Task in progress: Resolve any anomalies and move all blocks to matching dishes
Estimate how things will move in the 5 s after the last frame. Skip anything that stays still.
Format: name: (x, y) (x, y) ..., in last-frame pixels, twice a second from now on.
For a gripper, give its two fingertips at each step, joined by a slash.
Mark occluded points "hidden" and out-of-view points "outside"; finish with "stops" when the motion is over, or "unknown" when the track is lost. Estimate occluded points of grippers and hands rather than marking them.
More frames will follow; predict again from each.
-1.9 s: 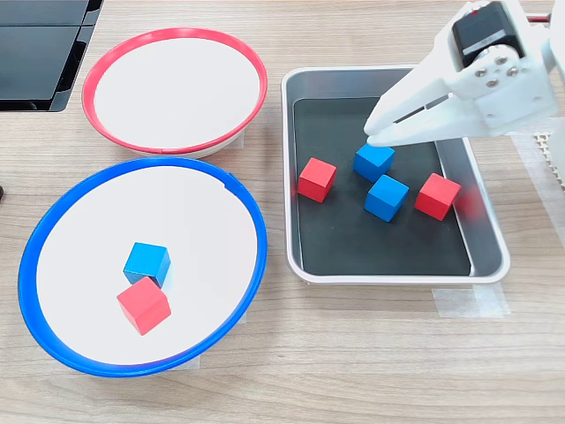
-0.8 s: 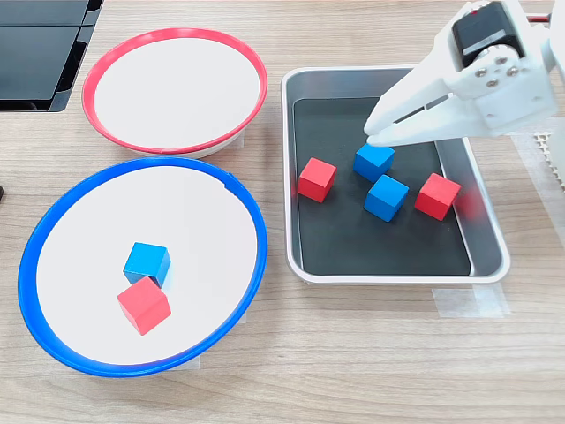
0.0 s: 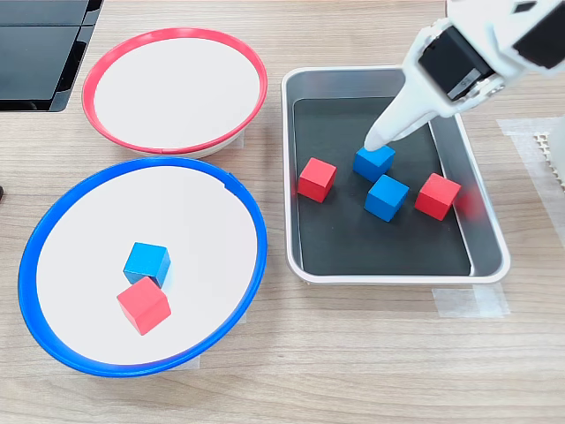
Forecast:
blue cube: (373, 160) (370, 162) (296, 185) (191, 233) (191, 263) hidden hidden hidden (177, 241) stops
red cube: (144, 306) (144, 306) (144, 306) (144, 306) (144, 306) (144, 306) (143, 306) (146, 301) (151, 245) (179, 113) (165, 107)
blue cube: (147, 265) (147, 265) (147, 265) (147, 265) (146, 265) (144, 264) hidden hidden (139, 255) stops
gripper: (391, 129)/(379, 133) (377, 150)/(363, 160) (334, 156)/(332, 157) (192, 245)/(190, 246) (201, 216)/(177, 230) (187, 297)/(155, 318) (166, 298)/(134, 317) (161, 281)/(131, 296) (167, 261)/(164, 263) (182, 78)/(179, 78) (205, 80)/(183, 81)

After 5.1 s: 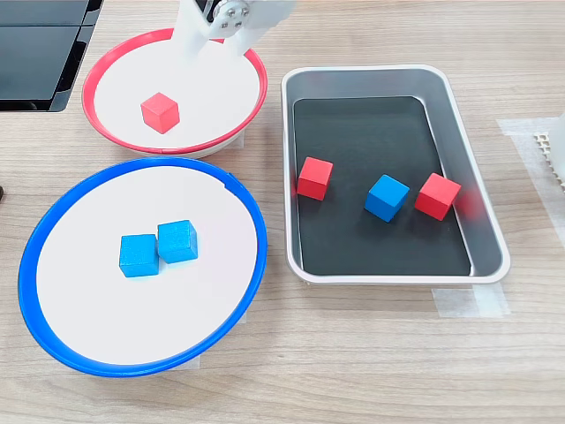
red cube: (314, 178) (314, 178) (315, 180) (319, 160) (286, 113) (209, 104) (178, 122) stops
blue cube: (387, 198) (387, 198) (387, 198) (387, 198) (387, 198) (387, 198) (387, 198) (387, 198) (388, 196) (276, 202) (145, 257)
gripper: (213, 75)/(190, 77) (322, 113)/(311, 127) (324, 157)/(315, 177) (317, 167)/(316, 170) (280, 80)/(278, 81) (228, 90)/(209, 91) (318, 72)/(295, 75) (398, 169)/(371, 186) (392, 185)/(381, 197) (306, 180)/(305, 181) (214, 235)/(199, 243)

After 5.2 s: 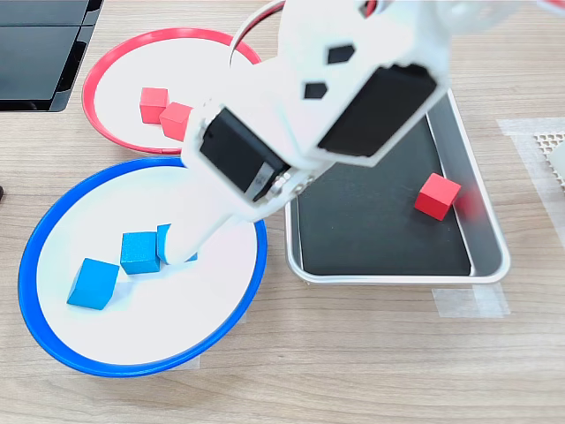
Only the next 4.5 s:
blue cube: (94, 284) (103, 280) stops
red cube: (437, 196) (437, 196) (438, 196) (432, 195) (342, 139) (207, 75) (195, 102) stops
gripper: (216, 235)/(189, 251) (373, 137)/(363, 153) (420, 156)/(412, 175) (432, 180)/(424, 201) (371, 169)/(371, 170) (200, 56)/(199, 56) (200, 27)/(192, 27) (320, 62)/(320, 62) (381, 124)/(381, 124) (382, 126)/(382, 125)

